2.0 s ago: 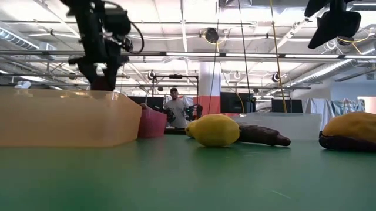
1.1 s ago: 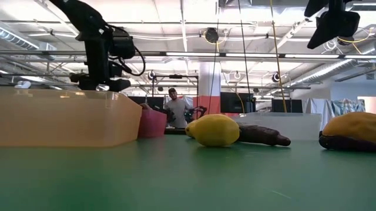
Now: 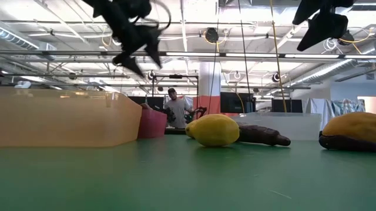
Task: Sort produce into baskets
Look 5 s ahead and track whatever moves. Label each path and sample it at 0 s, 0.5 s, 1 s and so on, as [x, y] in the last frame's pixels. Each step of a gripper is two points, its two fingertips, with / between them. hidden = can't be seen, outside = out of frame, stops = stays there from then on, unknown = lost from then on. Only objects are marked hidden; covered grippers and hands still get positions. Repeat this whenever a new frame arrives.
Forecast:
long dark eggplant: [247, 134] [247, 134] [247, 134] [247, 134] [247, 134] [247, 134] [246, 134] [242, 126] [214, 84] [141, 37] [84, 42]
robot's left gripper: [145, 77]/[162, 68] [185, 63]/[196, 46] [224, 73]/[234, 58] [248, 98]/[248, 98] [246, 116]/[240, 123] [244, 126]/[234, 135] [232, 132]/[225, 137] [226, 135]/[224, 138] [202, 89]/[199, 87] [133, 37]/[128, 28] [73, 52]/[71, 43]
robot's right gripper: [294, 26]/[298, 51] [290, 27]/[296, 51] [289, 24]/[295, 50] [292, 24]/[298, 50] [300, 18]/[308, 48] [297, 28]/[308, 56] [298, 28]/[306, 56] [299, 29]/[304, 56] [289, 30]/[295, 56] [270, 30]/[279, 55] [244, 31]/[254, 52]

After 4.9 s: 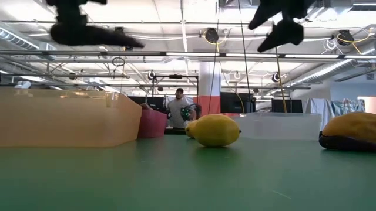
long dark eggplant: [92, 36] [56, 63] [36, 79] hidden hidden hidden hidden hidden hidden hidden hidden
robot's left gripper: [84, 45]/[82, 35] [46, 69]/[41, 60] [32, 87]/[25, 80] [37, 82]/[26, 70] [104, 30]/[105, 3] [58, 33]/outside outside outside outside outside outside
robot's right gripper: [249, 30]/[258, 52] [240, 39]/[250, 55] [240, 40]/[250, 56] [240, 40]/[250, 56] [240, 41]/[250, 56] [245, 32]/[252, 52] [244, 51]/[248, 68] [262, 40]/[255, 64] [248, 12]/[246, 47] [245, 9]/[245, 46] [242, 12]/[243, 48]

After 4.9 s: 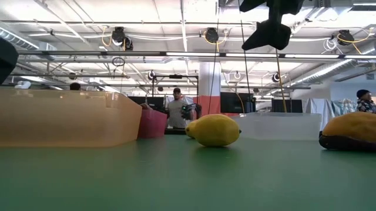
small purple eggplant: hidden hidden hidden [67, 56] [83, 86] hidden hidden hidden hidden hidden hidden
robot's left gripper: outside outside outside [75, 65]/[83, 60] [94, 87]/[99, 84] [132, 78]/[138, 69] [152, 64]/[159, 54] [164, 59]/[171, 47] [172, 57]/[179, 43] [173, 55]/[181, 39] [171, 52]/[179, 34]
robot's right gripper: [242, 12]/[244, 48] [238, 12]/[241, 47] [237, 14]/[240, 49] [233, 17]/[237, 50] [244, 20]/[253, 56] [284, 38]/[293, 70] [314, 51]/[309, 80] [314, 102]/[308, 112] [320, 138]/[318, 138] [339, 145]/[332, 140] [339, 152]/[335, 150]

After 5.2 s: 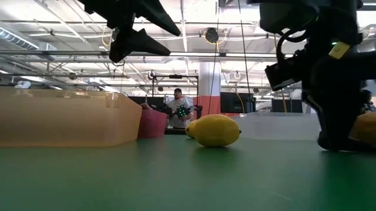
dark purple eggplant: [347, 144] [253, 77] hidden hidden hidden hidden hidden hidden hidden hidden hidden
robot's left gripper: [171, 53]/[179, 34] [159, 34]/[164, 10] [110, 41]/[115, 26] [92, 59]/[96, 50] [98, 60]/[103, 52] [119, 68]/[128, 60] [138, 76]/[149, 65] [137, 77]/[149, 65] [137, 77]/[149, 65] [137, 77]/[149, 66] [135, 78]/[145, 69]
robot's right gripper: [330, 148]/[328, 147] [242, 79]/[242, 82] [144, 26]/[146, 32] [106, 43]/[111, 49] [106, 50]/[119, 64] [182, 64]/[188, 70] [210, 113]/[216, 114] [211, 123]/[215, 122] [212, 142]/[216, 140] [214, 133]/[216, 132] [212, 85]/[213, 86]

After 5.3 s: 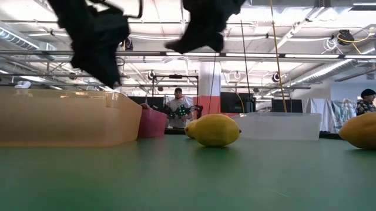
small tapered dark eggplant: [181, 45] [88, 34] [98, 73] hidden hidden hidden hidden hidden hidden hidden hidden
robot's left gripper: [116, 89]/[123, 85] [84, 98]/[85, 100] [63, 92]/[66, 98] [90, 95]/[97, 96] [138, 75]/[144, 71] [138, 75]/[144, 71] [138, 74]/[144, 71] [145, 69]/[152, 64] [148, 67]/[157, 58] [148, 67]/[157, 58] [86, 90]/[88, 95]
robot's right gripper: [179, 51]/[181, 54] [96, 27]/[100, 34] [99, 68]/[108, 78] [177, 9]/[185, 45] outside outside outside outside outside [230, 27]/[230, 31] [132, 39]/[134, 44]

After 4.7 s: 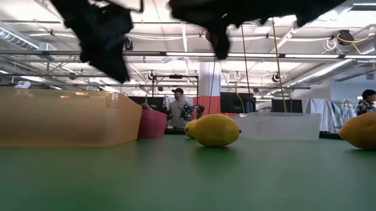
yellow lemon: [216, 130] [216, 130] [216, 130] [216, 130] [216, 130] [216, 130] [216, 130] [216, 130] [215, 130] [224, 114] [249, 74]
robot's left gripper: [126, 83]/[132, 80] [79, 82]/[82, 86] [74, 74]/[78, 76] [116, 64]/[123, 58] [197, 58]/[204, 42] [240, 59]/[253, 43] [233, 110]/[251, 108] [221, 129]/[235, 135] [217, 135]/[229, 139] [237, 117]/[247, 113] [250, 77]/[261, 69]
robot's right gripper: [172, 11]/[172, 14] [103, 50]/[108, 56] [104, 55]/[119, 65] [240, 45]/[237, 48] [338, 63]/[331, 72] [370, 34]/[358, 51] outside/[365, 48] [369, 27]/[358, 46] [365, 27]/[354, 46] [364, 27]/[354, 46] [359, 20]/[357, 43]

